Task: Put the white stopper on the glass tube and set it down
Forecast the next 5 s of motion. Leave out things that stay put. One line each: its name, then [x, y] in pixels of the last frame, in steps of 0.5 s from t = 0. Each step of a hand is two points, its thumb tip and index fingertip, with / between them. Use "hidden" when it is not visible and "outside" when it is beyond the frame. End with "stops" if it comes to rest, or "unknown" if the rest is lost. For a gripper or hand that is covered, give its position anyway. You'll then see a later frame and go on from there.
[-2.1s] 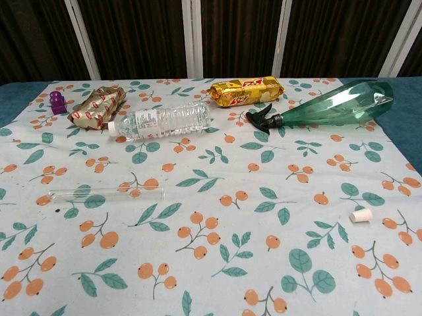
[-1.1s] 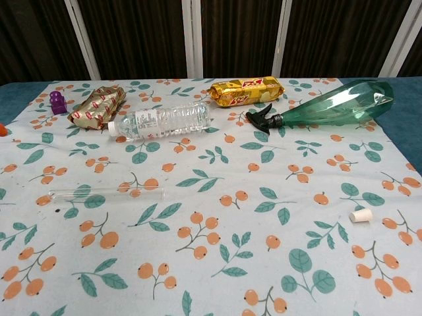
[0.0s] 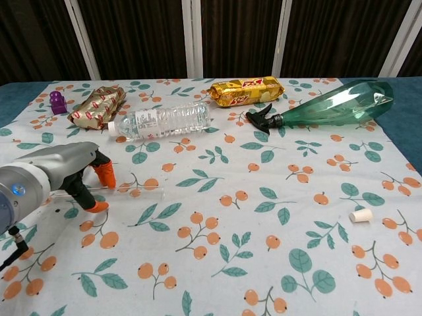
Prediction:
clear glass tube: [107, 195] [107, 195] [107, 195] [112, 189] [124, 159] [125, 125] [114, 100] [97, 95] [97, 88] [95, 87] [92, 86]
left robot hand: [108, 205]/[105, 186] [108, 201]/[104, 186] [110, 201]/[105, 188] [116, 195]/[107, 188] [127, 165]/[117, 160] [126, 134]/[118, 129] [115, 108]/[108, 103] [98, 104]/[90, 99] [99, 97]/[91, 92] [96, 95]/[89, 90] [94, 95]/[87, 90]
right robot hand: outside outside outside outside outside outside [420, 189]/[395, 150] [387, 209]/[364, 175] [370, 232]/[351, 203] [365, 225]/[351, 200] [366, 222]/[356, 201]

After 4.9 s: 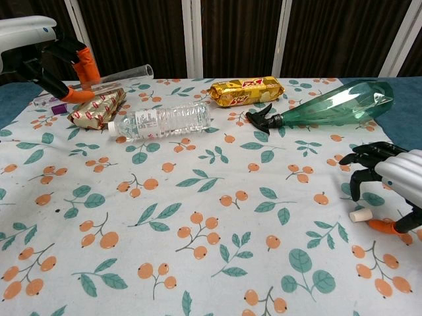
clear glass tube: [93, 86] [90, 87] [92, 89] [116, 102] [163, 112] [201, 106] [212, 103] [219, 103] [223, 104] [226, 105] [228, 106]
white stopper: [361, 215] [360, 214] [357, 205] [357, 157] [349, 83] [327, 49] [309, 53] [295, 59] [287, 63] [285, 65] [282, 67]
left robot hand: [94, 95]/[87, 90] [93, 95]/[85, 90] [94, 97]/[86, 93] [117, 110]/[109, 106] [165, 118]/[156, 115] [203, 112]/[194, 108] [216, 108]/[206, 104] [223, 107]/[212, 103] [227, 109]/[215, 105] [230, 110]/[217, 106] [232, 111]/[219, 107]
right robot hand: [367, 223]/[355, 200] [365, 220]/[358, 205] [363, 211]/[357, 197] [362, 163]/[358, 149] [353, 90]/[351, 75] [332, 56]/[329, 40] [314, 60]/[310, 44] [301, 65]/[296, 50] [293, 69]/[289, 55] [290, 72]/[286, 58] [287, 73]/[283, 60]

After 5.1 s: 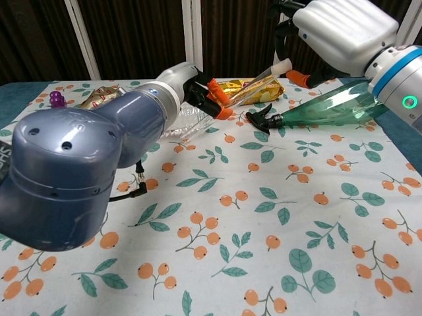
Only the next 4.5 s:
clear glass tube: [229, 106] [229, 107] [231, 107] [233, 107] [227, 111] [209, 136] [183, 171] [174, 183] stops
white stopper: [282, 68] [280, 71] [281, 73] [283, 73] [281, 83] [265, 120] [240, 171] [229, 191] stops
left robot hand: [233, 111]/[220, 107] [234, 112]/[221, 108] [237, 111]/[224, 107] [239, 111]/[226, 107] [234, 116]/[221, 112] [213, 142]/[202, 138] [187, 176]/[179, 171] [174, 177]/[169, 162] [139, 154]/[139, 117] [92, 136]/[98, 78]
right robot hand: [287, 74]/[282, 60] [285, 77]/[280, 63] [286, 78]/[281, 64] [290, 79]/[279, 55] [308, 83]/[279, 21] [337, 82]/[313, 19] [347, 73]/[327, 7] [355, 73]/[336, 2] [363, 74]/[346, 0] outside

